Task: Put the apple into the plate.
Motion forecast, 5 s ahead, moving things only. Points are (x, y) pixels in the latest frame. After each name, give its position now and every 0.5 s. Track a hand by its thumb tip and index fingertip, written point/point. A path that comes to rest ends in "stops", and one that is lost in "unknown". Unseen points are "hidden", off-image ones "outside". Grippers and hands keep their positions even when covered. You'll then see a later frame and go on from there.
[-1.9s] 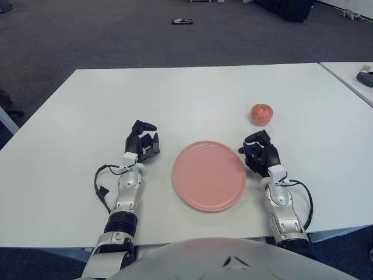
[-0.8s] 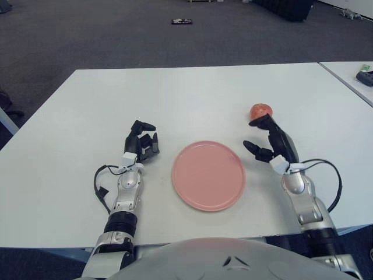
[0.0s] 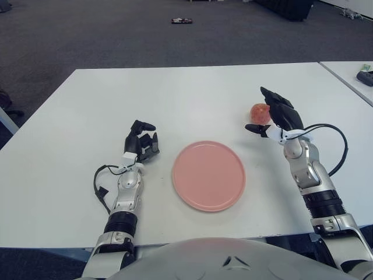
right robot hand: (246, 126)/(261, 87) (249, 114)/(265, 73) (249, 117)/(262, 80) (249, 121)/(258, 87) (245, 127)/(253, 94) (244, 126)/(252, 96) (241, 124)/(250, 97) (240, 121)/(248, 101) (240, 119)/(246, 105) stops

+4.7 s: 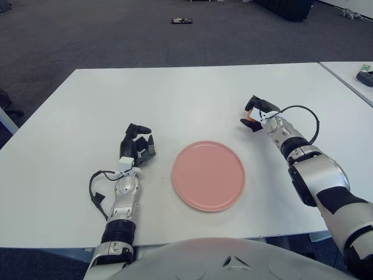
red apple: (258, 114) (258, 112) (258, 109) (258, 107) (255, 95) (248, 92) (236, 98) (216, 123) (206, 158) (205, 167) (206, 165)
right robot hand: (241, 120)/(245, 110) (242, 117)/(246, 106) (243, 114)/(247, 101) (244, 110)/(247, 97) (243, 100)/(245, 85) (237, 100)/(237, 83) (228, 110)/(224, 91) (214, 141)/(202, 122) (210, 176)/(191, 163) (212, 186)/(192, 177) (212, 186)/(192, 176)

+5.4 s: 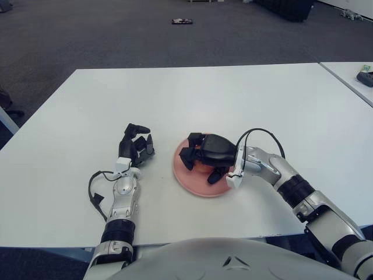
red apple: (206, 159) (213, 156) stops
right robot hand: (209, 182)/(191, 169) (221, 182)/(190, 155) (219, 186)/(186, 146) (219, 182)/(186, 136) (219, 167)/(194, 115) (213, 141)/(213, 82) (229, 122)/(233, 84) (242, 113)/(244, 95) (245, 126)/(244, 116) (248, 134)/(247, 127) (250, 133)/(252, 128)

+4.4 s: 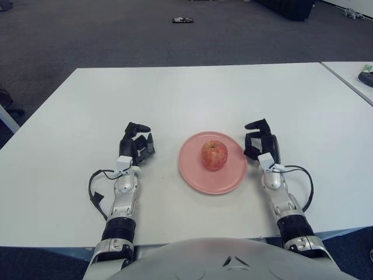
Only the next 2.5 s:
right robot hand: (247, 134)/(245, 127) (250, 133)/(251, 128) (252, 132)/(257, 128) (254, 132)/(261, 128) stops

